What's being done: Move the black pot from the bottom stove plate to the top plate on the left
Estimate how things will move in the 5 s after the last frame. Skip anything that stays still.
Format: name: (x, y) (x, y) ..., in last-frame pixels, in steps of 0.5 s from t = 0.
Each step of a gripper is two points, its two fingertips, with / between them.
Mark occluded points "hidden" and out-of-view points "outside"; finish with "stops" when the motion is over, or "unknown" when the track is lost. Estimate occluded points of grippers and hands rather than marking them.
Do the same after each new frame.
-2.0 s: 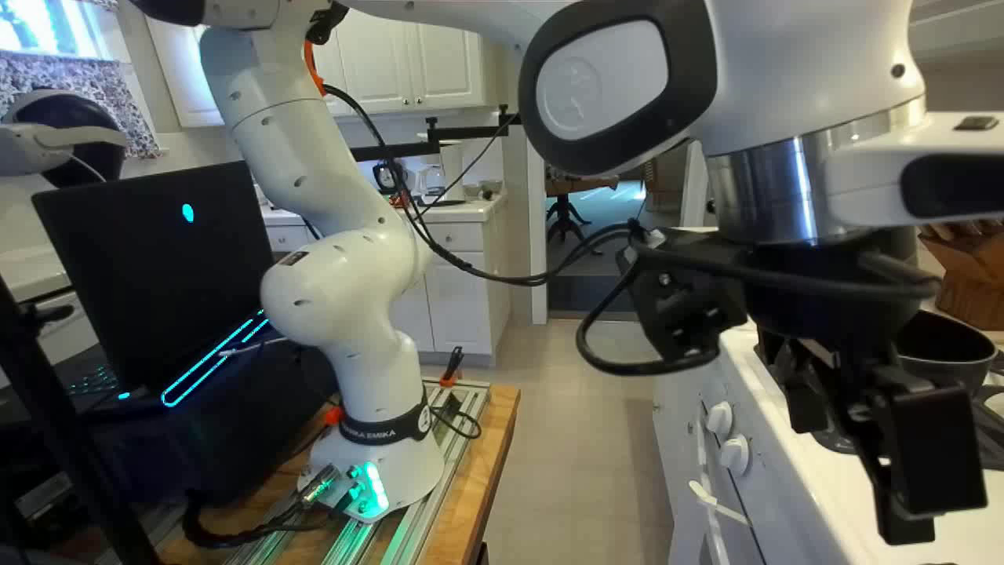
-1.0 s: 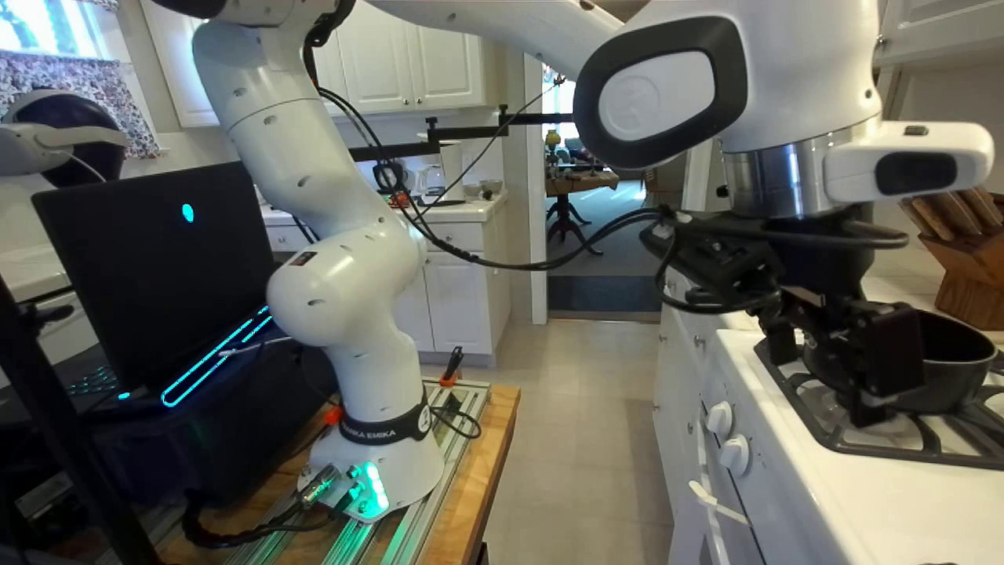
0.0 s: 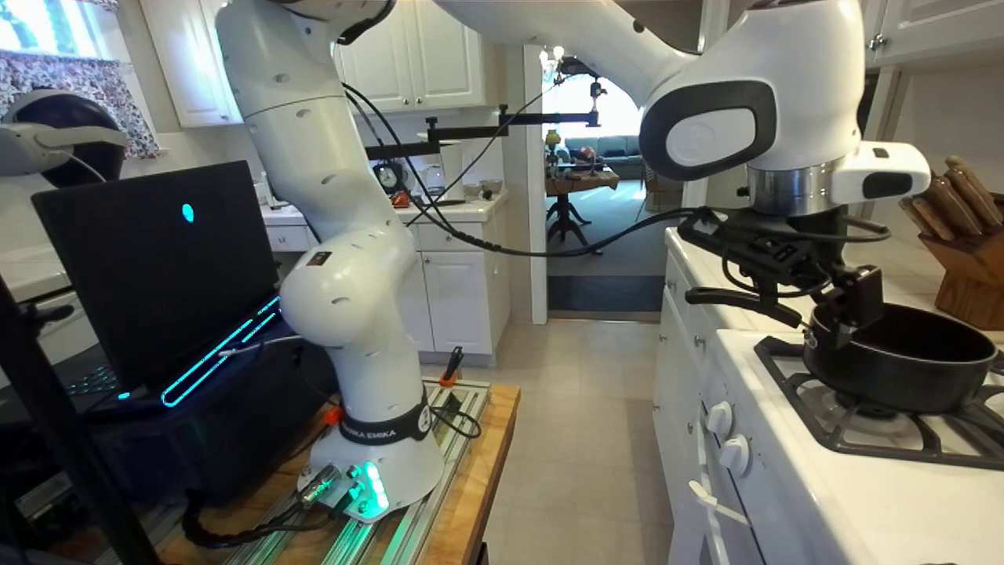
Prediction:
black pot with long handle: (885, 350) (885, 350) (885, 350) (885, 350) (885, 350) (885, 350) (885, 350) (885, 346) (897, 351) (928, 361) (953, 366)
gripper: (839, 344)/(772, 311) (824, 340)/(767, 307) (838, 320)/(783, 292) (823, 327)/(778, 299) (809, 329)/(772, 299) (803, 334)/(769, 303) (803, 337)/(781, 315) (801, 333)/(789, 322) (812, 336)/(800, 326) (851, 344)/(835, 334) (882, 352)/(863, 342)

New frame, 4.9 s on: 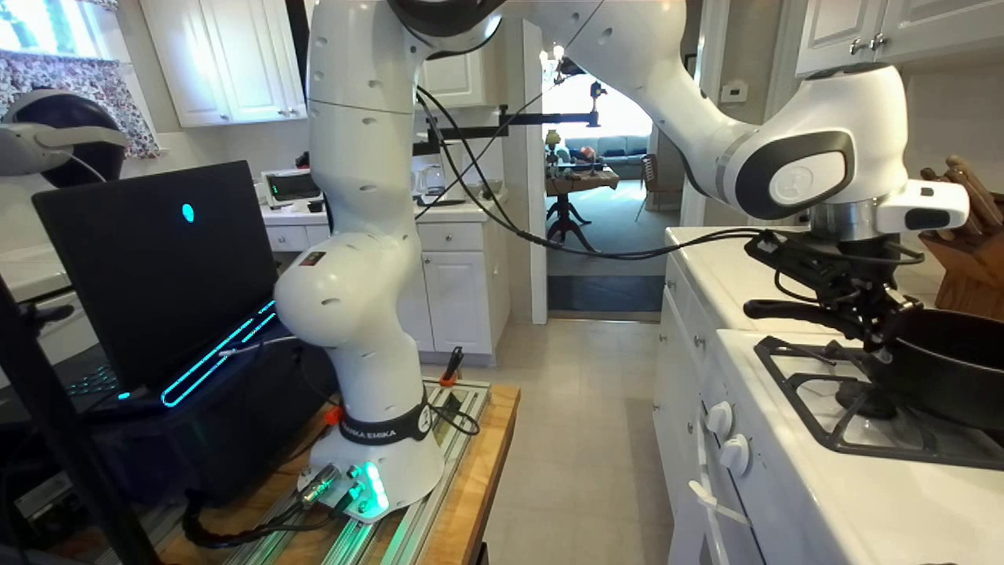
black pot with long handle: (949, 366) (965, 367) (966, 367) (975, 365) (988, 367) (996, 365) (1000, 359) (1001, 355) stops
gripper: (873, 351)/(855, 341) (893, 353)/(873, 342) (893, 353)/(874, 343) (900, 350)/(880, 340) (926, 350)/(904, 340) (949, 349)/(926, 339) (972, 350)/(948, 340) (979, 348)/(955, 338) (989, 344)/(965, 334) (989, 346)/(964, 336) outside/(962, 326)

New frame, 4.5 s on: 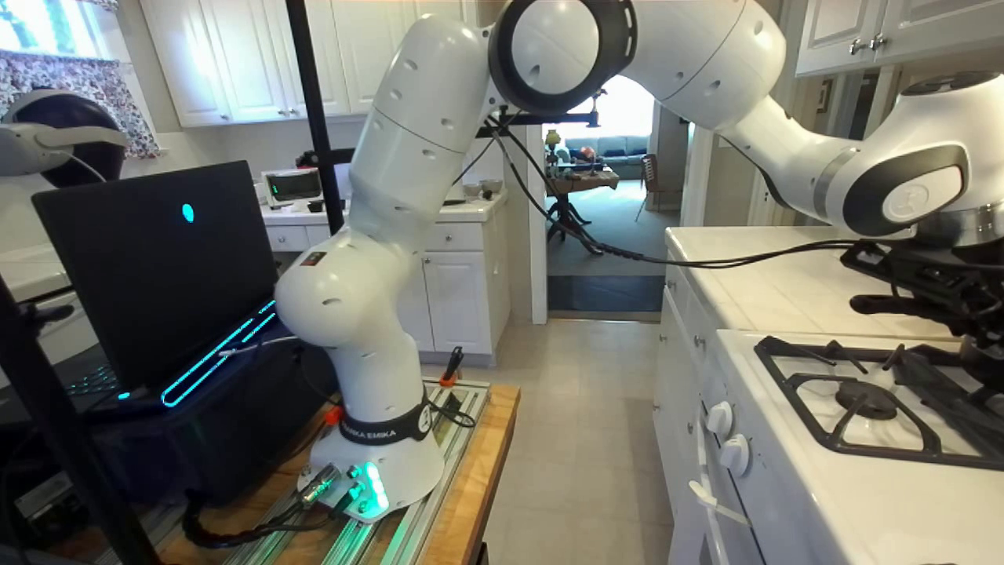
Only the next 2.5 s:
gripper: (989, 346)/(964, 337) outside/(961, 324) outside/(953, 299) outside/(933, 271) (955, 276)/(893, 255) (926, 257)/(872, 236)

